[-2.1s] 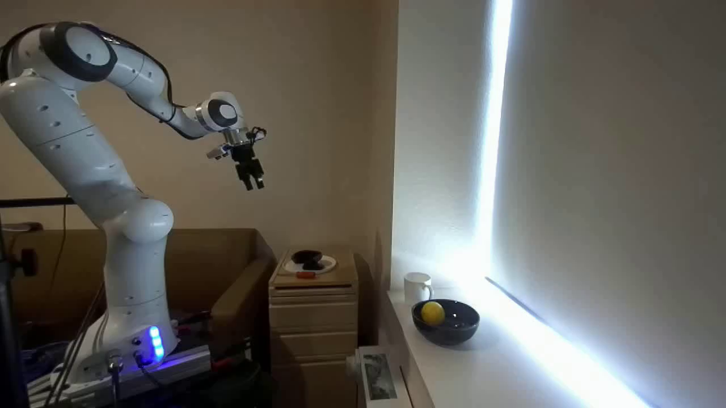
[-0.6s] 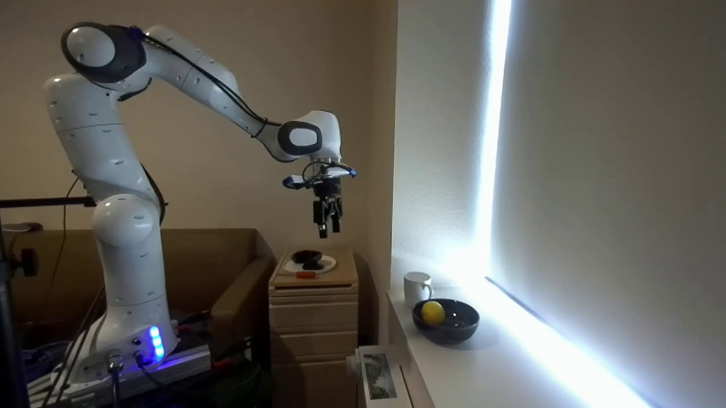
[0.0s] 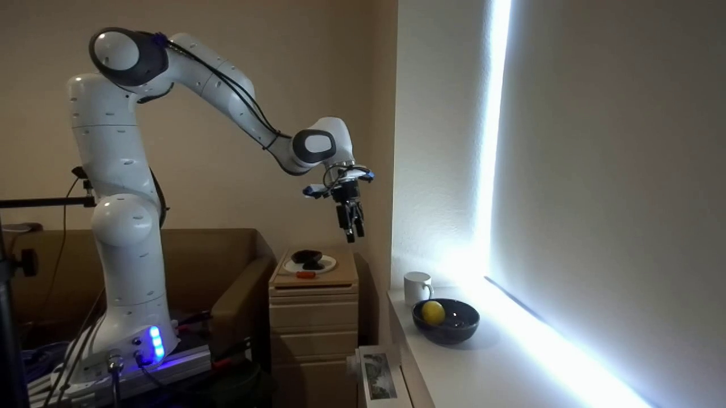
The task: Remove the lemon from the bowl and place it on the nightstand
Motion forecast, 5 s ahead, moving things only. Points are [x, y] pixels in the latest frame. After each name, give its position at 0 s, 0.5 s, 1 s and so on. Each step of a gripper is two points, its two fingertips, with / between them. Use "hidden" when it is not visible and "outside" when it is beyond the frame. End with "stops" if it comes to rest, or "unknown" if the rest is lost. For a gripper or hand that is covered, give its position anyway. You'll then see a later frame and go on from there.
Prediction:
gripper: [353, 241]/[360, 236] [412, 263]/[423, 255] [411, 268]/[425, 260] [414, 283]/[435, 274] [413, 294]/[440, 290] [413, 297]/[441, 295] [412, 304]/[441, 305] [416, 305]/[445, 307] [417, 308]/[447, 311] [419, 312]/[449, 317] [422, 315]/[444, 320]

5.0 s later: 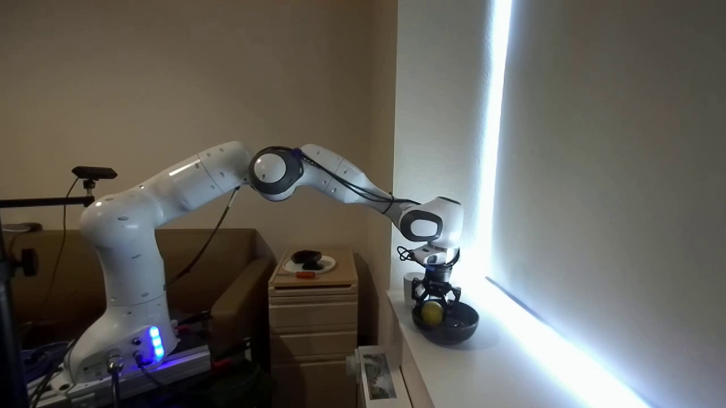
yellow lemon: [432, 313] [439, 313] [451, 290] [431, 255] [397, 247] [378, 256] [359, 252] [339, 246] [320, 239] [317, 242] [322, 246]
gripper: [422, 315]/[444, 320] [427, 315]/[449, 320] [444, 293]/[467, 292] [423, 258]/[441, 257] [391, 248]/[403, 247] [377, 258]/[387, 258] [342, 249]/[346, 251] [334, 231]/[337, 231] [322, 242]/[323, 241] [320, 247]/[321, 244] [323, 251]/[325, 247]

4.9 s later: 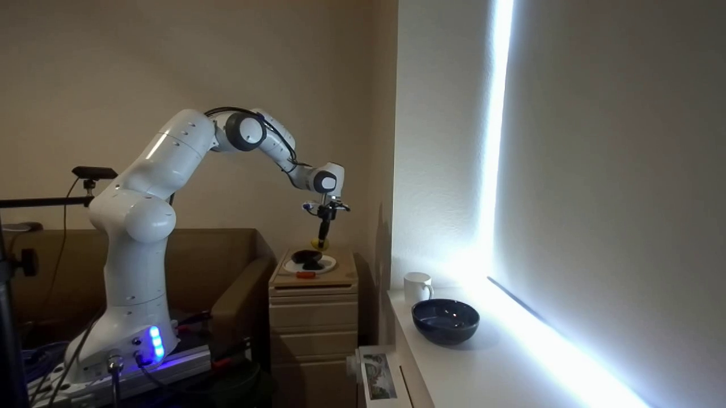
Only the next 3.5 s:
yellow lemon: [320, 244] [329, 253] [331, 256] [332, 261] [333, 266] stops
gripper: [321, 248]/[323, 245] [330, 257]/[334, 252] [331, 261]/[336, 256] [333, 268]/[338, 263] [333, 271]/[338, 266] [332, 274]/[337, 269] [331, 271]/[339, 264] [333, 248]/[342, 240]

